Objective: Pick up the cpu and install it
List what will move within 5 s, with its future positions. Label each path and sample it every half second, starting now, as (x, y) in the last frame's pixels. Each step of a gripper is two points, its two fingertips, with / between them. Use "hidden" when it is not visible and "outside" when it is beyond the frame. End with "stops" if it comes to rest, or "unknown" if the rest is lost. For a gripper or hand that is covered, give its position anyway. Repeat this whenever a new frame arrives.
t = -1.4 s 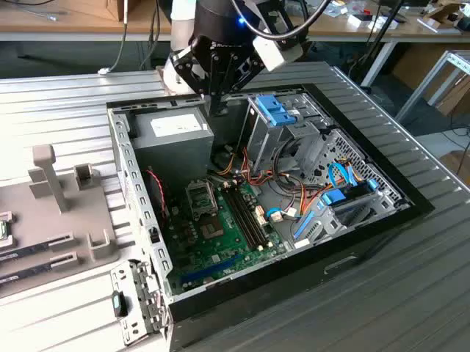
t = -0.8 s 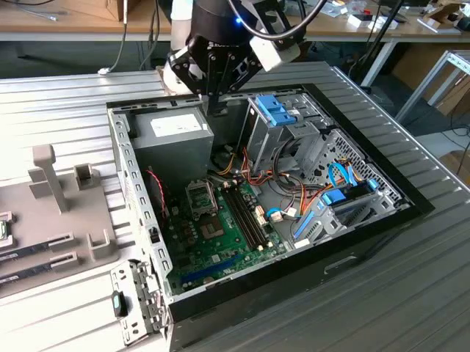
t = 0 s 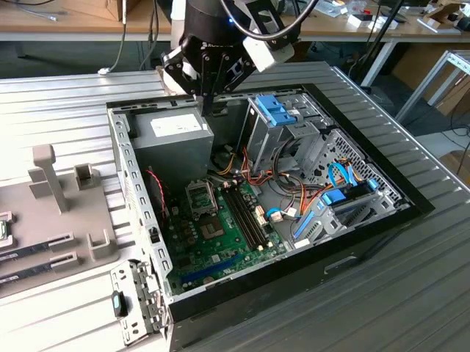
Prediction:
gripper: (205, 111)/(205, 111) (203, 112)/(202, 112) (200, 112)/(200, 112) (197, 112)/(197, 112) (194, 113)/(194, 113) (191, 113)/(191, 113) (188, 113)/(188, 113) (186, 114)/(185, 114) (183, 114)/(183, 114) (181, 114)/(180, 114) (178, 115)/(178, 115)

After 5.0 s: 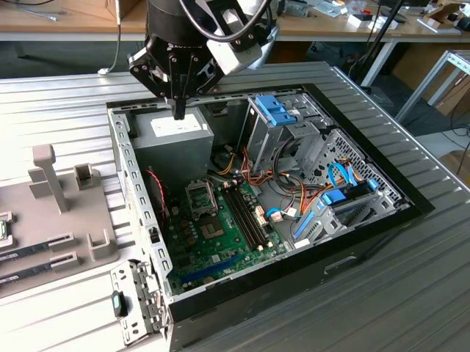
gripper: (178, 115)/(178, 115) (174, 115)/(174, 115) (170, 116)/(170, 116) (168, 116)/(167, 116) (164, 116)/(164, 116) (160, 117)/(159, 117) (157, 117)/(156, 117) (152, 118)/(151, 118) (147, 119)/(146, 119) (143, 119)/(143, 119) (138, 120)/(138, 120)

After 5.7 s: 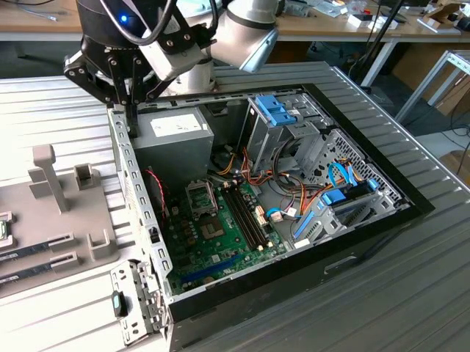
gripper: (131, 120)/(130, 121) (126, 121)/(126, 121) (123, 122)/(122, 122) (119, 122)/(118, 122) (114, 122)/(114, 123) (110, 123)/(110, 123) (107, 123)/(106, 124) (102, 124)/(102, 124) (98, 125)/(98, 125) (93, 125)/(92, 125) (87, 126)/(87, 126)

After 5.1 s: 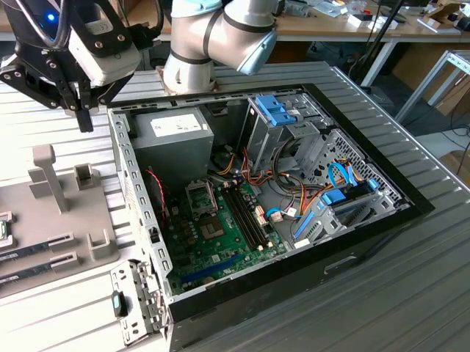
gripper: (86, 126)/(86, 126) (80, 127)/(80, 127) (72, 128)/(72, 128) (68, 128)/(67, 128) (65, 129)/(64, 129) (62, 130)/(61, 130) (58, 131)/(58, 131) (55, 132)/(55, 132) (51, 133)/(51, 133) (48, 134)/(48, 134) (44, 135)/(43, 135)

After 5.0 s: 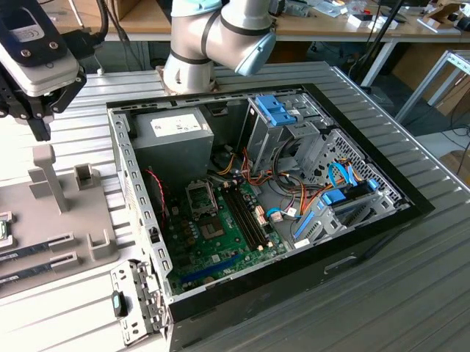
gripper: (44, 135)/(43, 135) (40, 135)/(40, 135) (37, 136)/(37, 136) (34, 137)/(33, 137) (29, 138)/(28, 138) (26, 139)/(25, 139) (22, 140)/(22, 140) (19, 141)/(19, 141) (16, 142)/(16, 142) (14, 143)/(13, 143) (11, 144)/(11, 144)

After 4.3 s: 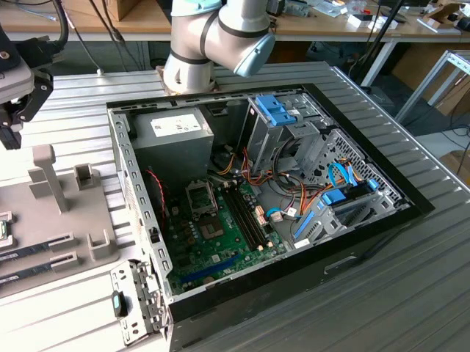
gripper: (15, 143)/(15, 143) (12, 143)/(12, 144) (10, 144)/(9, 144) (7, 145)/(7, 145) (4, 146)/(3, 146) (2, 147)/(1, 147) outside outside outside stops

